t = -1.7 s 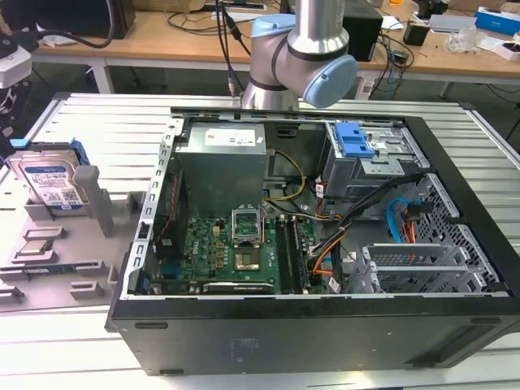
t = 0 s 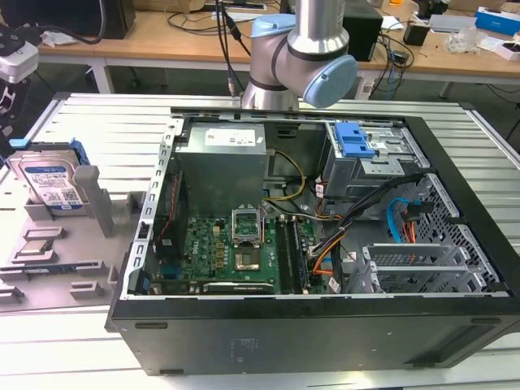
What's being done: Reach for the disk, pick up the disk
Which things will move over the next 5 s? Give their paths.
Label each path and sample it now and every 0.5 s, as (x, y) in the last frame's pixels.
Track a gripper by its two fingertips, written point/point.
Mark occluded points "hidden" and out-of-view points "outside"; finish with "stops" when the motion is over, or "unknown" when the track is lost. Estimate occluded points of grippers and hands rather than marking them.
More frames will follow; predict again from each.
black robot gripper: (11, 154)/(0, 152) (11, 154)/(0, 153) (11, 154)/(0, 154) (11, 154)/(0, 155) (11, 154)/(0, 156) (11, 154)/(0, 158) (11, 154)/(0, 159) stops

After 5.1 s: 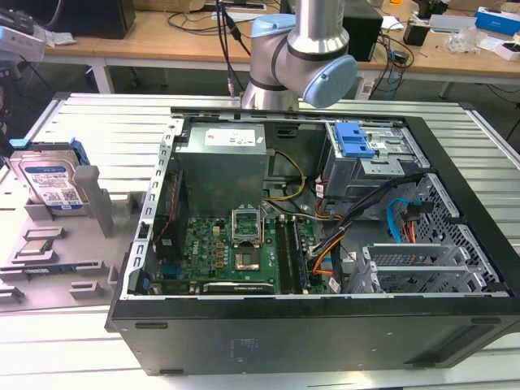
black robot gripper: (11, 154)/(0, 163) (12, 152)/(0, 162) (13, 150)/(0, 161) (15, 147)/(0, 159) (18, 143)/(0, 157) (20, 140)/(0, 154) (23, 138)/(3, 154) (26, 135)/(6, 153) (29, 133)/(10, 152) (31, 132)/(13, 152) (33, 134)/(15, 155)

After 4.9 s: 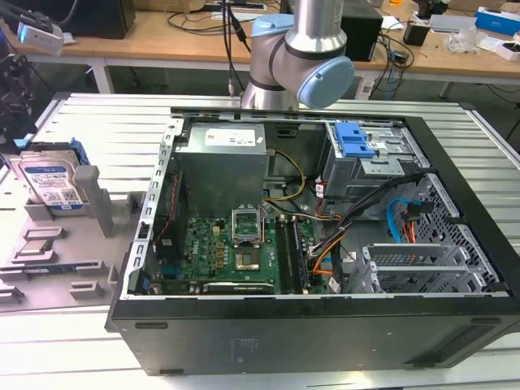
black robot gripper: (32, 133)/(15, 154) (36, 139)/(18, 159) (39, 146)/(23, 166) (45, 154)/(30, 175) (45, 155)/(31, 176) (44, 158)/(32, 176) (40, 165)/(35, 174) stops

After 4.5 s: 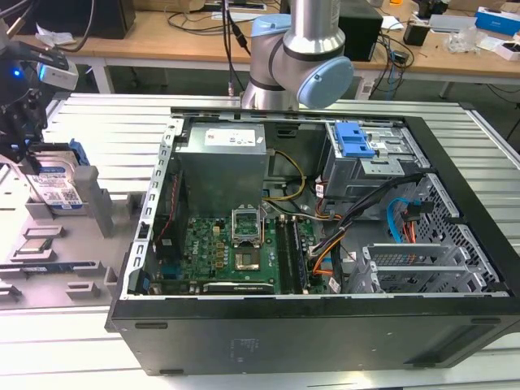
hard disk in blue caddy: (53, 178) (52, 176) (51, 175) (50, 172) (48, 168) (45, 165) (41, 161) (36, 148) (30, 139) (25, 132) (20, 119)
black robot gripper: (39, 166)/(35, 174) (38, 164)/(34, 172) (37, 163)/(33, 171) (36, 159)/(31, 168) (34, 156)/(30, 164) (31, 152)/(27, 160) (28, 145)/(24, 153) (23, 128)/(17, 136) (17, 116)/(11, 124) (11, 106)/(5, 115) (4, 92)/(1, 100)

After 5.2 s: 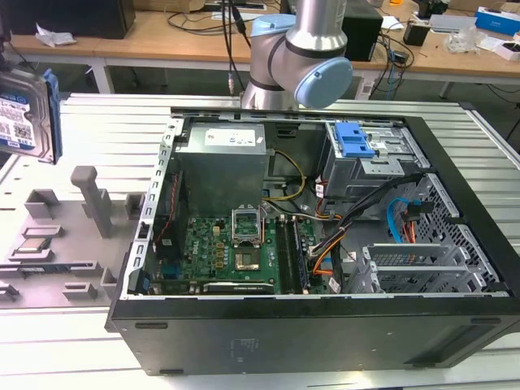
hard disk in blue caddy: (18, 115) (14, 105) (10, 95) (7, 83) (3, 71) (3, 61) (2, 51) (2, 41) (1, 33) (1, 25) (1, 18)

